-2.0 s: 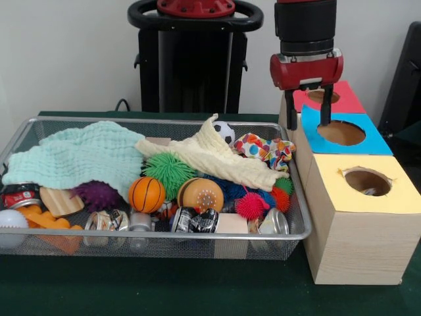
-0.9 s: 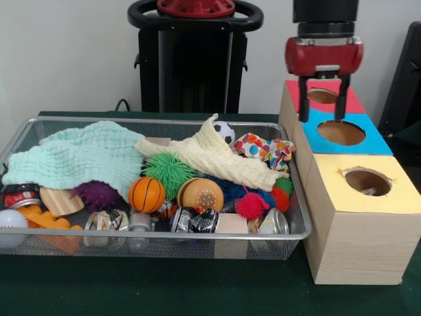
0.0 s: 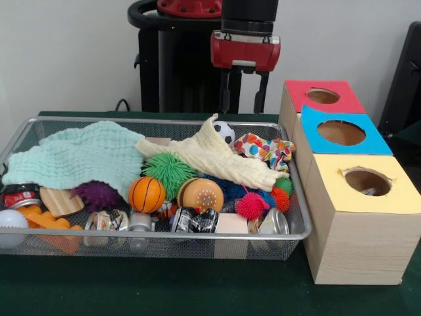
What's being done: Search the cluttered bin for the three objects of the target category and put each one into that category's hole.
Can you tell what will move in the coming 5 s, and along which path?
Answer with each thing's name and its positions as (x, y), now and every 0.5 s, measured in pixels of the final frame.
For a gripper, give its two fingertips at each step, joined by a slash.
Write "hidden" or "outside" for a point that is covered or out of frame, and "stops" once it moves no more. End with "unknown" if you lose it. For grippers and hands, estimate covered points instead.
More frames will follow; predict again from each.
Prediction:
gripper: (251, 112)/(226, 110) (247, 117)/(223, 115) (238, 121)/(216, 119) (241, 126)/(219, 124) (249, 126)/(227, 126) (249, 131)/(227, 131) (248, 137)/(227, 136) (252, 139)/(231, 138) (259, 139)/(238, 139) (246, 139)/(246, 139) (242, 138)/(242, 138)

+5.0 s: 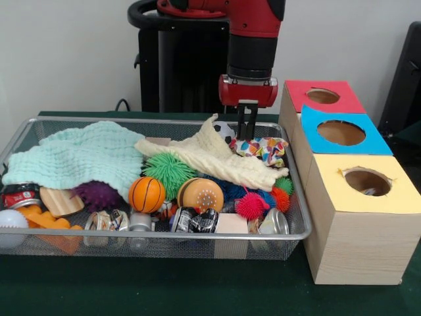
colorful polka-dot cloth: (260, 149) (255, 130) (246, 137) (245, 137) (245, 137) (245, 137) (245, 137) (245, 137) (244, 136) (239, 137) (235, 137)
gripper: (242, 138)/(242, 138) (237, 117)/(237, 117) (236, 106)/(236, 106) (247, 96)/(247, 96) (263, 94)/(239, 93) (264, 106)/(241, 106) (265, 118)/(243, 117) (269, 117)/(248, 117) (268, 118)/(247, 119) (260, 121)/(240, 122) (255, 122)/(235, 123)

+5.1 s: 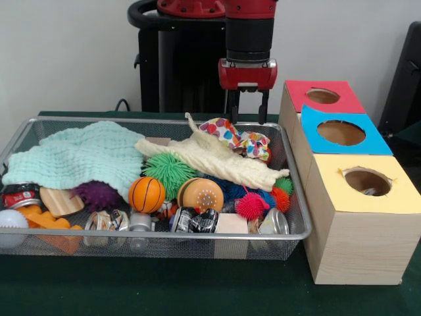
colorful polka-dot cloth: (235, 138) (238, 138) (239, 138) (241, 140) (242, 143) (243, 142) (240, 136) (237, 127) (238, 117) (247, 102) (262, 93)
gripper: (255, 122)/(235, 122) (256, 123)/(235, 123) (256, 126)/(236, 127) (259, 134)/(238, 134) (258, 142)/(239, 143) (247, 143)/(247, 143) (246, 137)/(246, 137) (238, 127)/(238, 127) (243, 118)/(243, 118) (250, 103)/(250, 103) (265, 93)/(265, 93)

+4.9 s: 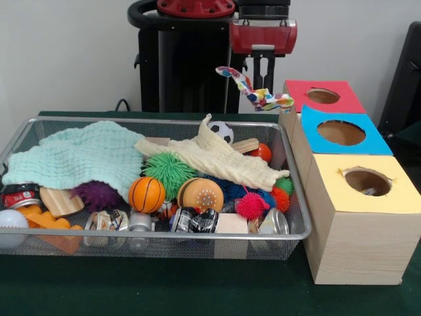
colorful polka-dot cloth: (257, 93) (282, 92) (303, 97) (311, 124) (361, 147) (393, 161) (395, 174) (392, 172) (393, 171) (388, 171) (372, 170)
gripper: (258, 95)/(258, 95) (288, 92)/(288, 92) (301, 97)/(301, 97) (308, 122)/(308, 122) (351, 144)/(351, 144) (389, 158)/(389, 158) (392, 172)/(392, 172) (390, 171)/(390, 171) (392, 170)/(392, 170) (389, 170)/(389, 170) (368, 169)/(368, 169)

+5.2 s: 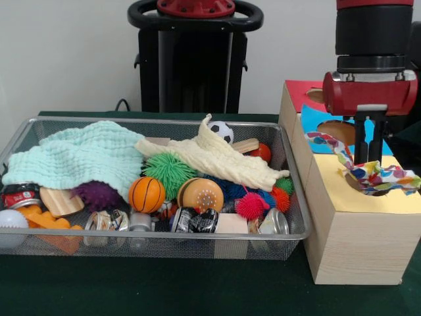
colorful polka-dot cloth: (366, 169) (362, 168) (362, 168) (365, 167) (376, 163) (337, 300) (317, 304) stops
gripper: (363, 167)/(363, 167) (358, 165)/(358, 165) (357, 164)/(357, 164) (358, 163)/(358, 163) (370, 160)/(370, 160) (389, 159)/(360, 160) (389, 159)/(360, 160) (386, 161)/(357, 162) (367, 181)/(337, 182) (366, 211)/(335, 211) (367, 213)/(336, 213)

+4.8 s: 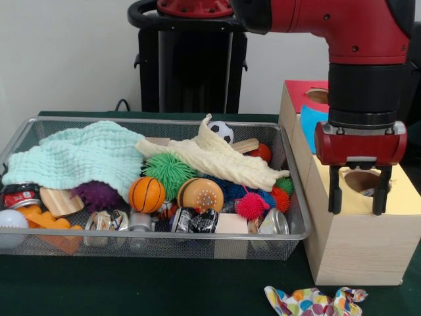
gripper: (367, 212)/(336, 212) (367, 213)/(335, 213) (363, 208)/(332, 208) (365, 176)/(332, 176) (356, 157)/(320, 156) (337, 169)/(299, 167) (320, 192)/(284, 190) (315, 219)/(281, 217) (324, 239)/(291, 238) (333, 251)/(300, 251) (322, 261)/(289, 261)

